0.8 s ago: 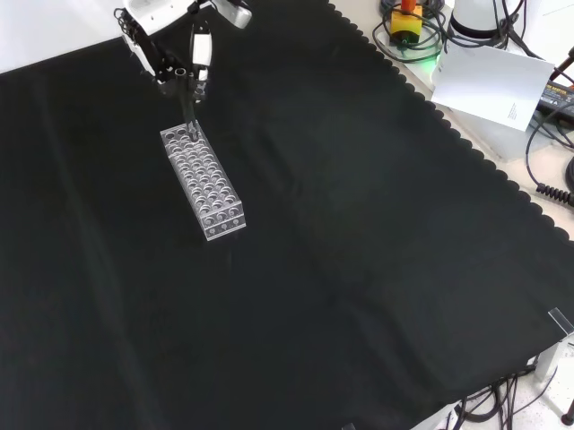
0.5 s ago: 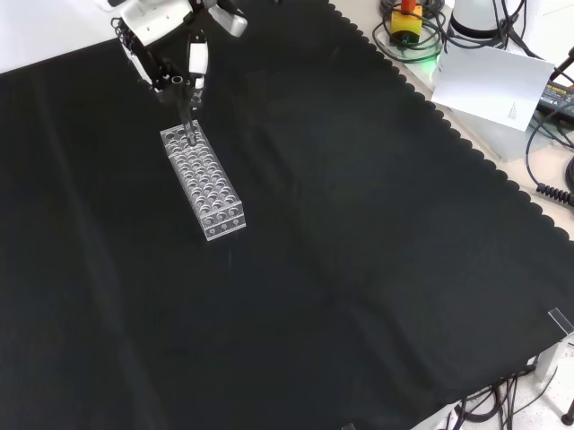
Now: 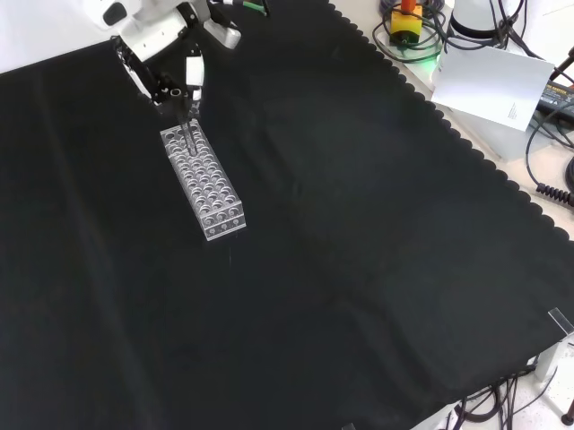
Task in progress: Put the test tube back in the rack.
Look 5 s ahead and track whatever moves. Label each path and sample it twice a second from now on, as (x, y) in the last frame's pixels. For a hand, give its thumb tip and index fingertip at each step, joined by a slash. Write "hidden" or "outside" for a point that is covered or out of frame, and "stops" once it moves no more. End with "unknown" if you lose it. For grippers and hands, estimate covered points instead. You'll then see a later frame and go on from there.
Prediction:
clear test tube: (185, 125) (192, 138) (196, 146) (198, 153) (199, 158) (193, 158) (187, 158) (183, 153) (179, 148) (182, 148) (189, 151)
white and black robot hand: (192, 116)/(168, 111) (200, 130)/(176, 125) (204, 137)/(179, 133) (205, 144)/(182, 141) (205, 149)/(182, 145) (198, 149)/(176, 146) (192, 149)/(170, 145) (189, 144)/(166, 139) (185, 139)/(162, 134) (188, 139)/(165, 134) (195, 143)/(172, 138)

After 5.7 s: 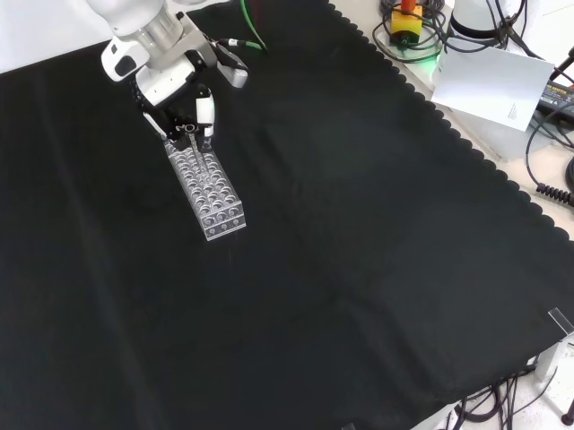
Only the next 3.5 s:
clear test tube: (199, 156) (203, 161) (203, 161) (206, 167) (209, 174) (213, 181) (212, 187) (212, 188)
white and black robot hand: (205, 148)/(182, 144) (208, 152)/(187, 149) (209, 154)/(188, 151) (212, 160)/(191, 157) (215, 168)/(195, 166) (221, 176)/(201, 174) (230, 182)/(184, 190) (219, 176)/(146, 188)

